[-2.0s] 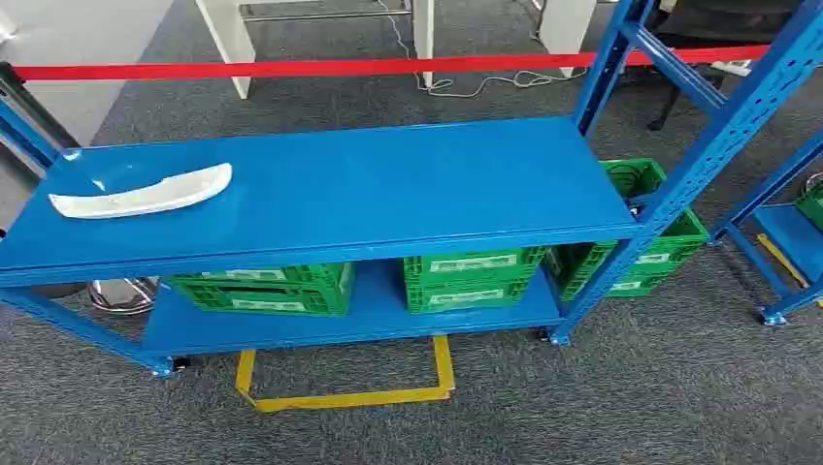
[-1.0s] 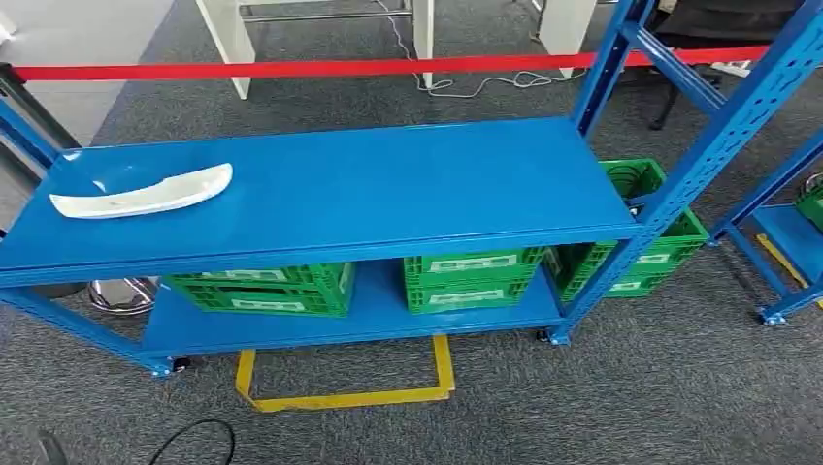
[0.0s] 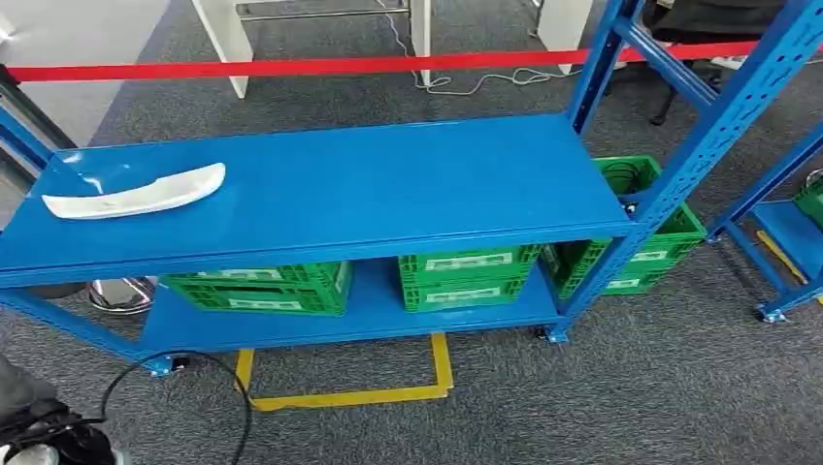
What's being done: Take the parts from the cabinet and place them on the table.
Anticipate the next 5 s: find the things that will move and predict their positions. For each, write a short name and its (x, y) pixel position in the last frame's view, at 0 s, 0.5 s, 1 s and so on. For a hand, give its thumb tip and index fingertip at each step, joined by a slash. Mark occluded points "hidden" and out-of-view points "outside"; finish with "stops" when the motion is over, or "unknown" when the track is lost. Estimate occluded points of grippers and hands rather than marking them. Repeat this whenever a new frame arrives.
white curved plastic part: (140, 195) (141, 195) (132, 198) (137, 196) (134, 199) (140, 196) (141, 196) (147, 194) (142, 200) (134, 209) (127, 227)
left five-fingered robot hand: (0, 364)/(0, 328) (0, 352)/(0, 264) (9, 349)/(18, 231) (15, 355)/(13, 229) (21, 362)/(21, 231) (20, 366)/(22, 232) (23, 366)/(30, 231) (19, 369)/(20, 232) stops

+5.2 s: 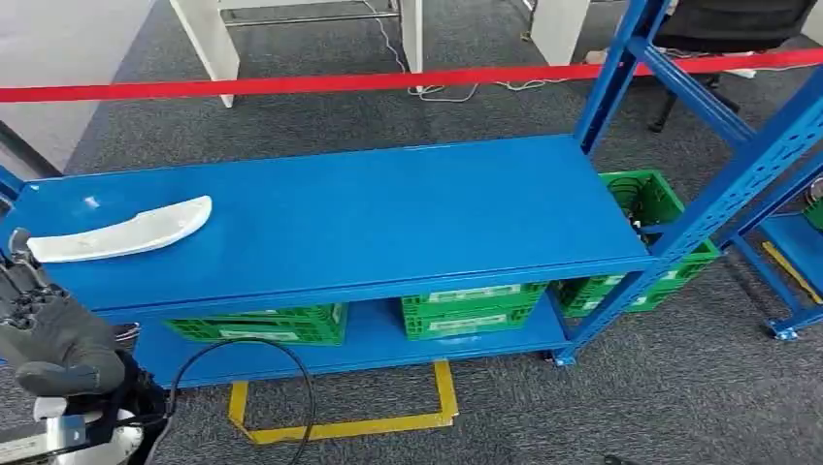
white curved plastic part: (125, 234) (115, 245) (105, 256) (108, 258) (101, 259) (93, 261) (94, 259) (95, 257) (91, 257) (99, 253) (107, 250)
left five-fingered robot hand: (21, 375)/(21, 234) (51, 370)/(53, 224) (185, 324)/(171, 200) (268, 278)/(245, 190) (234, 279)/(228, 208) (192, 290)/(196, 222) (162, 295)/(170, 227) (141, 297)/(152, 229) (152, 292)/(164, 227) (153, 287)/(165, 225) (140, 282)/(152, 224)

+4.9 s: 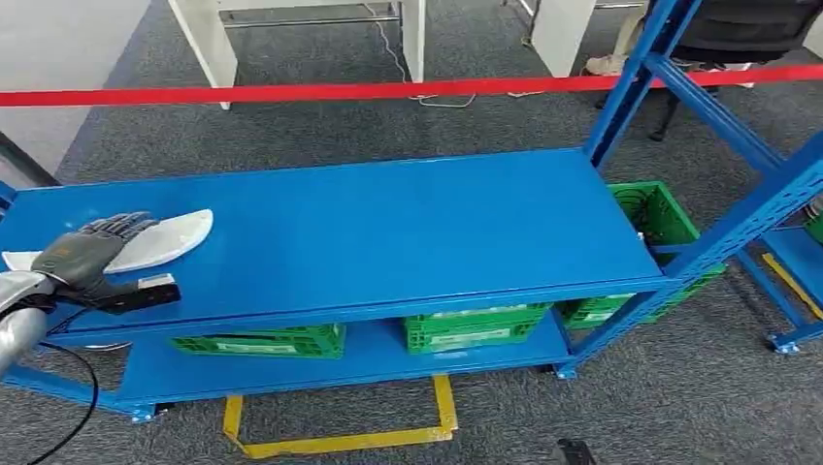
white curved plastic part: (112, 248) (97, 253) (111, 249) (95, 253) (100, 248) (98, 231) (137, 199) (102, 208) (95, 227) (105, 237) (106, 242)
left five-fingered robot hand: (147, 281)/(157, 222) (118, 284)/(131, 230) (102, 279)/(113, 231) (97, 283)/(114, 246) (95, 275)/(102, 254) (90, 263)/(100, 243) (164, 248)/(144, 227) (186, 259)/(147, 238) (204, 279)/(156, 255) (213, 289)/(163, 265) (209, 291)/(161, 269)

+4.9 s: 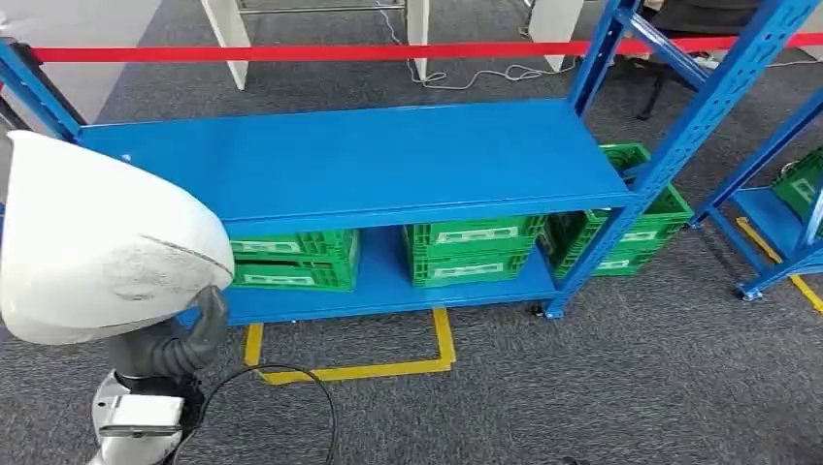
white curved plastic part: (105, 240) (107, 250) (103, 261) (91, 261) (89, 260) (93, 266) (81, 275) (84, 276) (78, 279) stops
left five-fingered robot hand: (210, 290)/(162, 267) (207, 296)/(158, 275) (202, 301)/(153, 282) (186, 297)/(139, 281) (184, 298)/(136, 281) (190, 304)/(140, 286) (180, 308)/(131, 293) (183, 308)/(134, 293) (176, 308)/(127, 295) stops

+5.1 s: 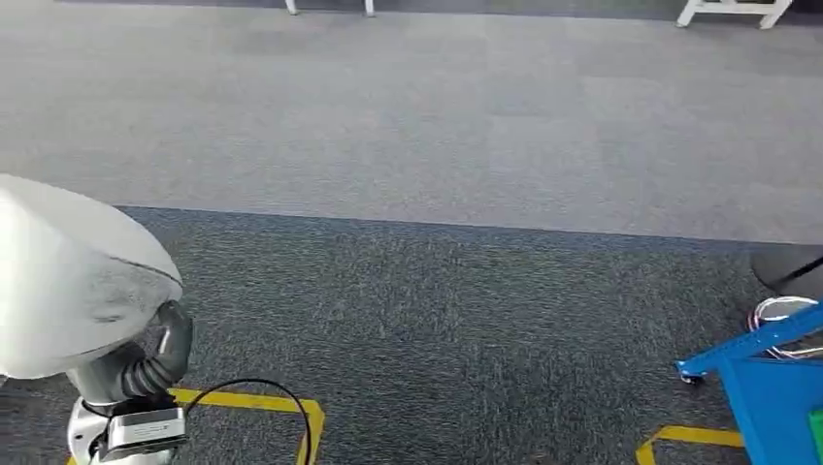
white curved plastic part: (72, 277) (68, 279) (65, 281) (61, 283) (56, 283) (50, 283) (46, 283) (42, 284) (38, 285) (30, 288) (20, 293)
left five-fingered robot hand: (171, 306)/(122, 293) (168, 307)/(119, 293) (165, 308)/(116, 294) (162, 308)/(112, 294) (156, 308)/(107, 294) (150, 307)/(102, 293) (145, 307)/(97, 293) (141, 306)/(93, 293) (137, 305)/(89, 293) (125, 304)/(79, 295) (108, 304)/(65, 299)

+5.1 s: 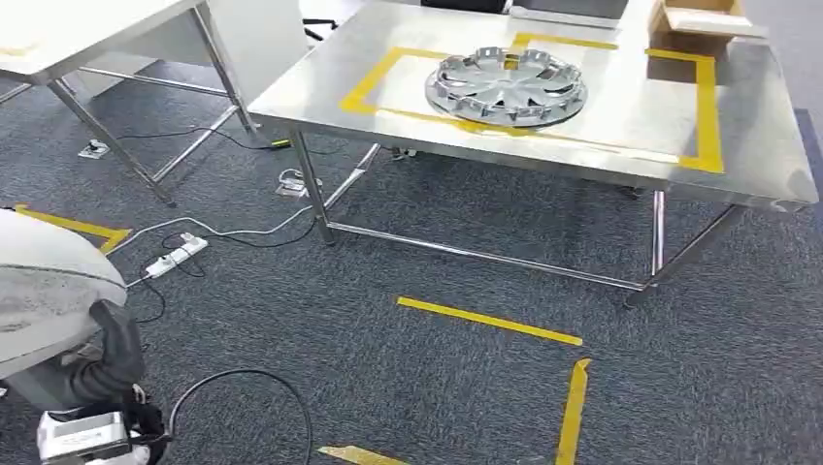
white curved plastic part: (18, 294) (19, 295) (15, 294) (16, 294) (17, 294) (17, 294) (14, 295) (16, 293) (18, 292) (55, 277) (157, 241)
left five-fingered robot hand: (104, 304)/(62, 299) (105, 307)/(63, 301) (98, 306)/(57, 299) (100, 306)/(58, 299) (101, 307)/(59, 299) (101, 307)/(59, 300) (95, 308)/(55, 300) (100, 308)/(58, 300) (102, 308)/(60, 299) (139, 301)/(85, 288) (190, 280)/(118, 266)

